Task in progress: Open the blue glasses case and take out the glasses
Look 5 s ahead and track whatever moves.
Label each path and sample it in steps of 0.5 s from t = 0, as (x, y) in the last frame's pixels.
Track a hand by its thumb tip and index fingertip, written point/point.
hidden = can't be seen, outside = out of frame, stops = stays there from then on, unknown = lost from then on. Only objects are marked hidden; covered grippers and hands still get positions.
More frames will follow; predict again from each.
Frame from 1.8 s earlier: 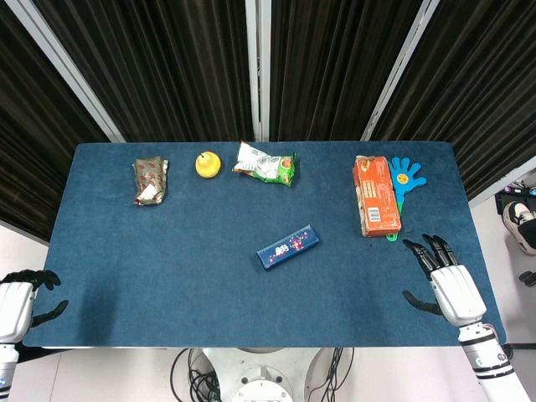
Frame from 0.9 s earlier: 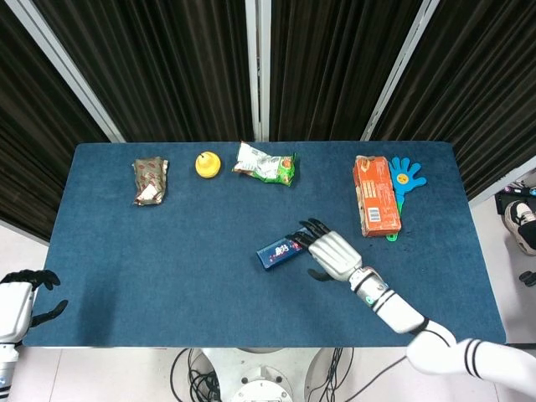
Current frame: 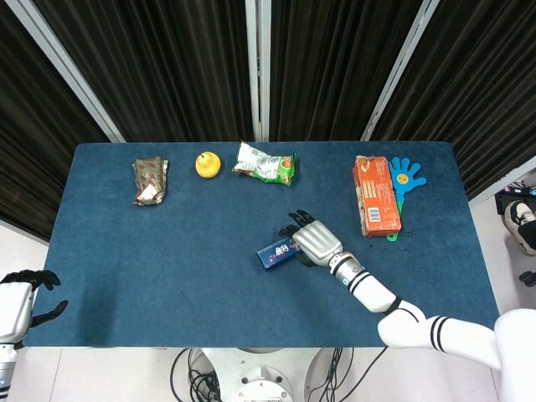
blue glasses case: (288, 247) (287, 247) (284, 245) (280, 241) (277, 237) (284, 242) (289, 264) (281, 286) (278, 285) (271, 274) (270, 265)
thin dark-framed glasses: hidden hidden hidden hidden (285, 248) (285, 252) (277, 269) (263, 283) (261, 280) (258, 265) (257, 254)
right robot hand: (296, 254)/(280, 234) (295, 252)/(281, 235) (290, 246)/(275, 229) (290, 241)/(272, 217) (295, 240)/(275, 213) (310, 265)/(288, 241) (292, 286)/(266, 263) (264, 287)/(235, 260) (258, 278)/(233, 252) (262, 256)/(245, 235) (265, 243)/(253, 221)

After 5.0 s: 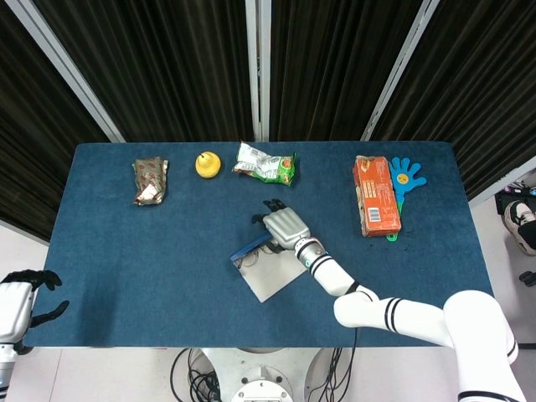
blue glasses case: (270, 265) (270, 265) (270, 265) (270, 265) (277, 256) (282, 245) (280, 239) stops
thin dark-framed glasses: (257, 254) (257, 254) (257, 254) (257, 254) (268, 248) (281, 248) (285, 252) (285, 252) (285, 252) (285, 254) (276, 273)
right robot hand: (265, 243)/(253, 221) (261, 246)/(251, 230) (260, 246)/(252, 235) (259, 246)/(252, 236) (270, 240)/(264, 229) (278, 229)/(271, 219) (275, 227)/(263, 203) (286, 242)/(273, 220) (290, 251)/(281, 240) (286, 251)/(282, 246) (278, 270)/(274, 265)

